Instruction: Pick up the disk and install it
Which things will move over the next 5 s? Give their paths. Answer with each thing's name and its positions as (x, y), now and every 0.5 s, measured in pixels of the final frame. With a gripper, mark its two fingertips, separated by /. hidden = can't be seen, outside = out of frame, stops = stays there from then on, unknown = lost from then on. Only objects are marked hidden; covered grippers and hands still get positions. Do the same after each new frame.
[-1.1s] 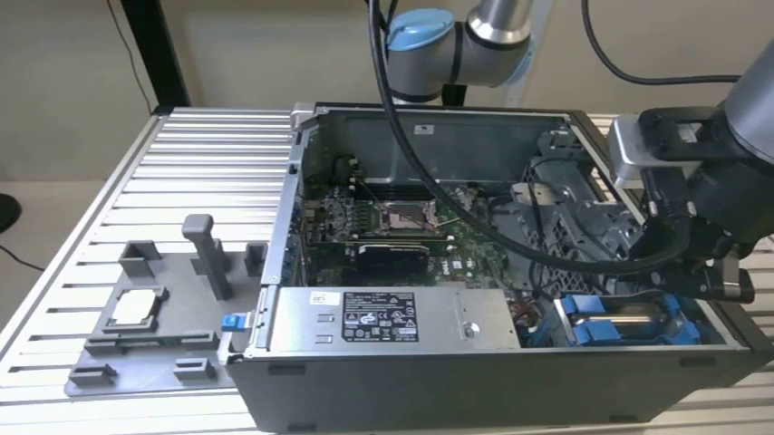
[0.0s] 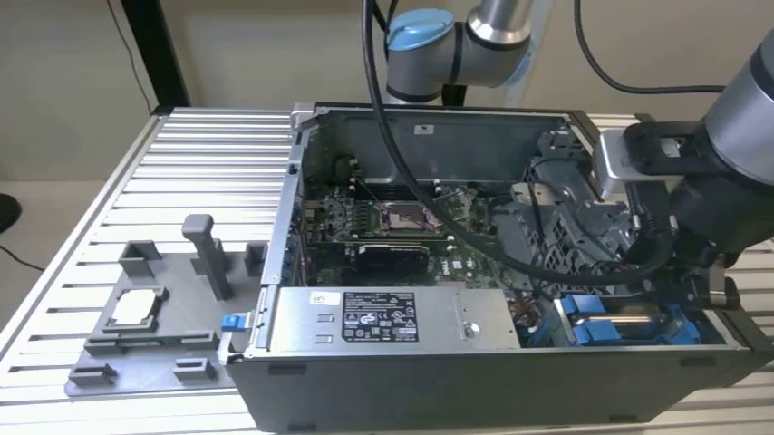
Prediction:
gripper: (633, 227)/(654, 311) (629, 229)/(650, 312) (629, 229)/(650, 312) (634, 274)/(634, 274) (634, 274)/(634, 274) (634, 273)/(634, 273) (634, 273)/(634, 273) (639, 273)/(639, 273) (639, 277)/(639, 277) stops

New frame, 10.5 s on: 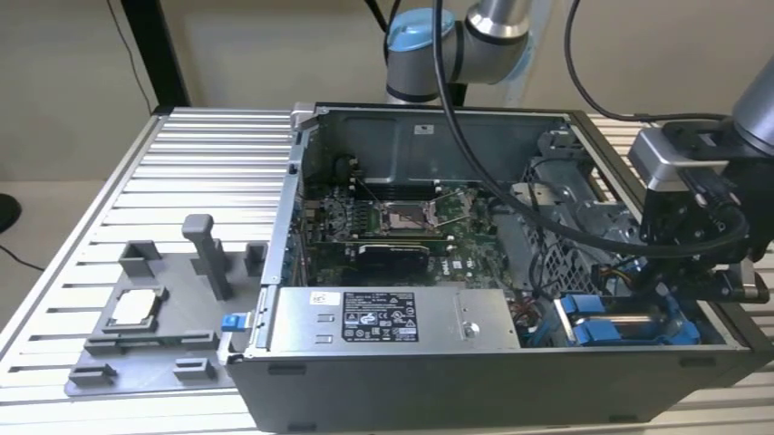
gripper: (646, 291)/(646, 291) (645, 296)/(645, 296) (643, 300)/(643, 300) (642, 301)/(642, 301) (629, 259)/(671, 333) (636, 250)/(679, 324) (644, 238)/(689, 314) (654, 230)/(702, 307) (661, 226)/(710, 306) stops

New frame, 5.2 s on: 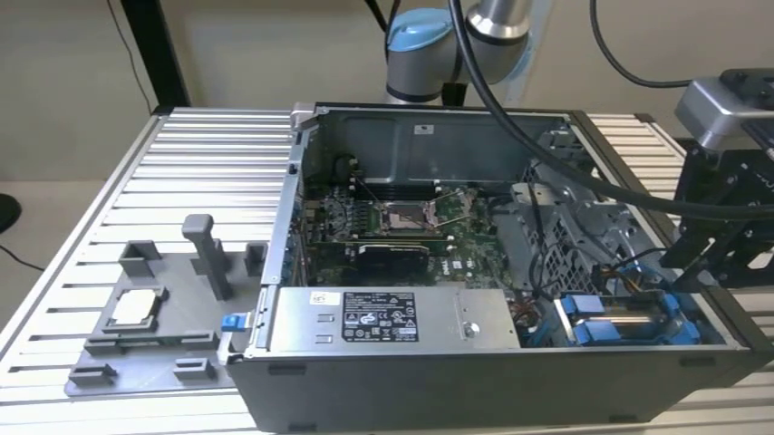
gripper: (665, 229)/(715, 310) (665, 229)/(715, 310) (668, 230)/(718, 312) (673, 231)/(723, 314) (680, 234)/(731, 319) (680, 231)/(729, 317) (682, 230)/(727, 316) (683, 229)/(726, 314) (685, 228)/(727, 314) (688, 227)/(729, 313) (693, 227)/(735, 313)

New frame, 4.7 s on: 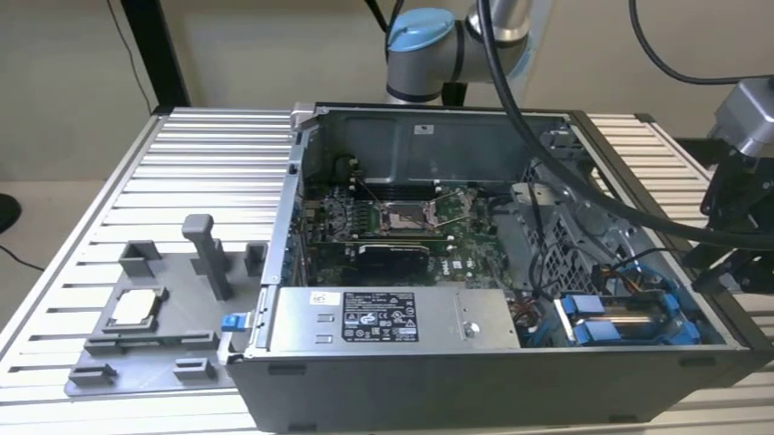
gripper: (690, 227)/(731, 313) (695, 227)/(737, 313) (701, 226)/(743, 312) (705, 224)/(747, 310) (711, 223)/(752, 309) (716, 223)/(758, 309) (715, 224)/(755, 310) (708, 226)/(745, 312) (701, 227)/(736, 313) stops

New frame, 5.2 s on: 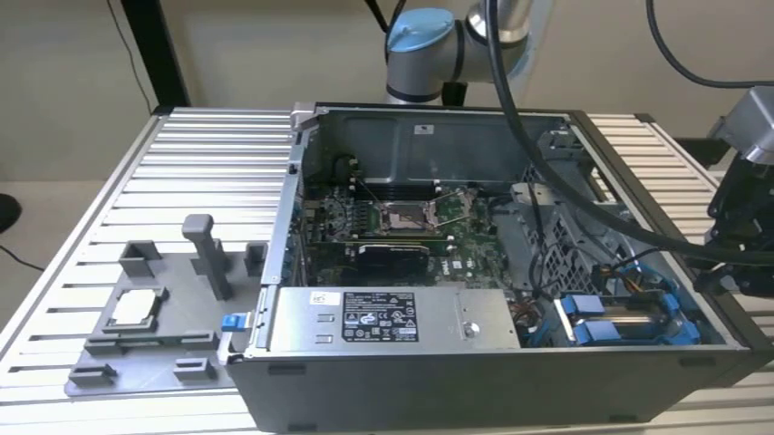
gripper: (697, 228)/(730, 314) (695, 228)/(729, 313) (688, 224)/(723, 307) (685, 223)/(722, 306) (684, 223)/(723, 306) (685, 223)/(725, 306) (685, 223)/(725, 306) (694, 269)/(694, 269) stops

